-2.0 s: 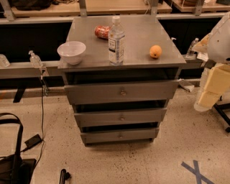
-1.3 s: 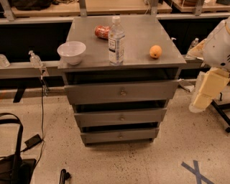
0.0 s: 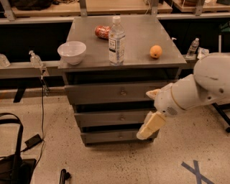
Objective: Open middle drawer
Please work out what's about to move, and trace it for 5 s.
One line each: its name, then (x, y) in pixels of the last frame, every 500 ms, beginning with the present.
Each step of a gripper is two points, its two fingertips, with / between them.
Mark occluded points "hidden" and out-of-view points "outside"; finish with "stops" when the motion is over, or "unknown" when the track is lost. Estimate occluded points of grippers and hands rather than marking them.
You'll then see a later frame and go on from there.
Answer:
robot gripper: (146, 93)/(139, 137) (133, 100)/(124, 137) (129, 103)/(117, 136) (132, 103)/(120, 135) (134, 103)/(122, 134) (135, 103)/(123, 134) (133, 104)/(125, 136) (132, 106)/(126, 138) (130, 105)/(128, 138) (127, 104)/(127, 137) (124, 104)/(126, 136)

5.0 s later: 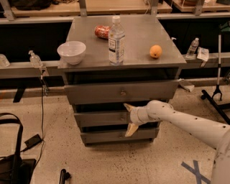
gray wooden drawer with round knob: (121, 115) (121, 115) (121, 115) (121, 115) (121, 115) (121, 115) (121, 115) (121, 116) (121, 116) (121, 117) (121, 120)
robot gripper: (124, 104)/(126, 136) (122, 104)/(124, 136) (121, 105)/(123, 136) (123, 104)/(123, 135) (127, 103)/(125, 133) (126, 107)/(125, 129) (126, 107)/(124, 125) (126, 109)/(125, 125) (126, 109)/(125, 125) (126, 111)/(125, 125) (126, 116)/(125, 127)

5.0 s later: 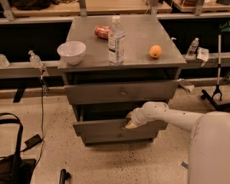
robot gripper: (126, 116)/(125, 127) (128, 124)/(128, 137) (130, 132)/(131, 144) (130, 131)/(132, 143) (129, 123)/(130, 134) (127, 117)/(127, 122) (124, 112)/(124, 114) (124, 112)/(124, 114) (124, 115)/(125, 117) (124, 116)/(124, 118) (124, 117)/(124, 119)

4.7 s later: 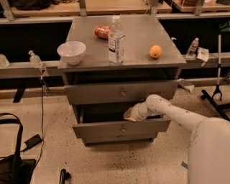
gray wooden drawer with round knob: (121, 122) (122, 123) (122, 124) (122, 124) (122, 125) (122, 125) (122, 125) (122, 125) (122, 126) (123, 127) (123, 128)
robot gripper: (124, 116)/(124, 118) (124, 118)/(125, 120) (125, 119)/(125, 121) (124, 120)/(125, 122) (122, 117)/(123, 119) (121, 115)/(121, 117) (120, 115)/(121, 118) (122, 118)/(122, 120) (123, 122)/(124, 124) (125, 125)/(125, 127) (125, 126)/(125, 128)

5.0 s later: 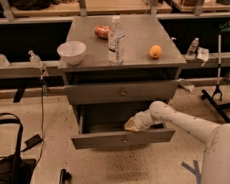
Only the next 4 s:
robot gripper: (125, 126)/(125, 128) (123, 120)/(123, 123) (121, 119)/(121, 121) (120, 120)/(121, 122) (121, 126)/(122, 128) (123, 130)/(123, 132) (124, 132)/(125, 134) (125, 131)/(126, 134) (125, 126)/(126, 129)

